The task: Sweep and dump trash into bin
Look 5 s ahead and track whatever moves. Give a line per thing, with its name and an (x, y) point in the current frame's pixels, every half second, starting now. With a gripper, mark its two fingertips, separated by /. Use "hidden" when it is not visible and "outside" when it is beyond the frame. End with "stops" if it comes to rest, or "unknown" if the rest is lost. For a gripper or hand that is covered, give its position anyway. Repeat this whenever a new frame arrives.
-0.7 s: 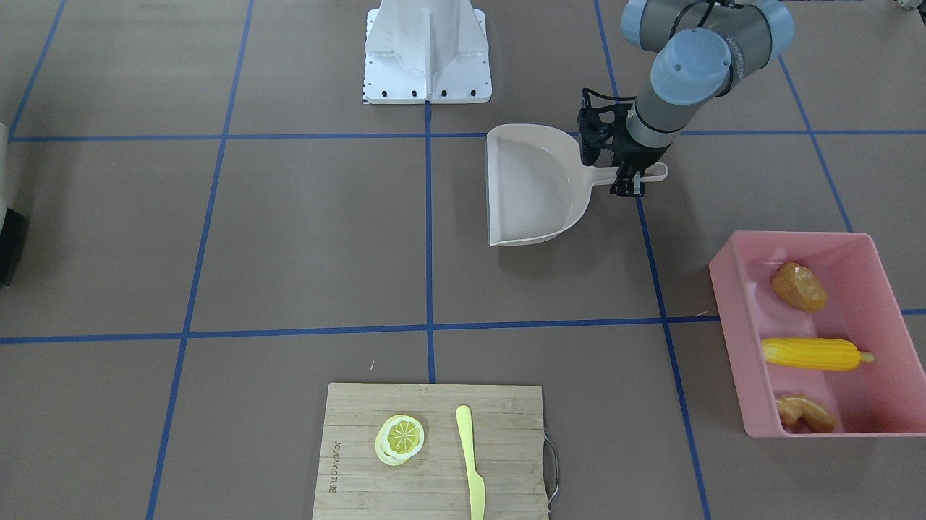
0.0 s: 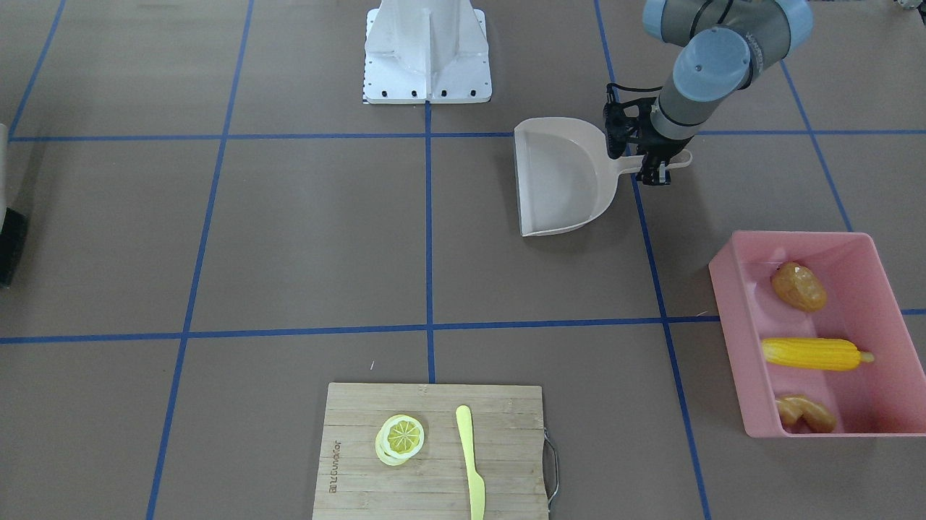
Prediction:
robot's left gripper: (637, 170)/(637, 170) (643, 169)/(642, 165) (652, 187)/(644, 143) (688, 184)/(653, 145) (828, 185)/(770, 160) outside/(912, 156) outside outside outside stops

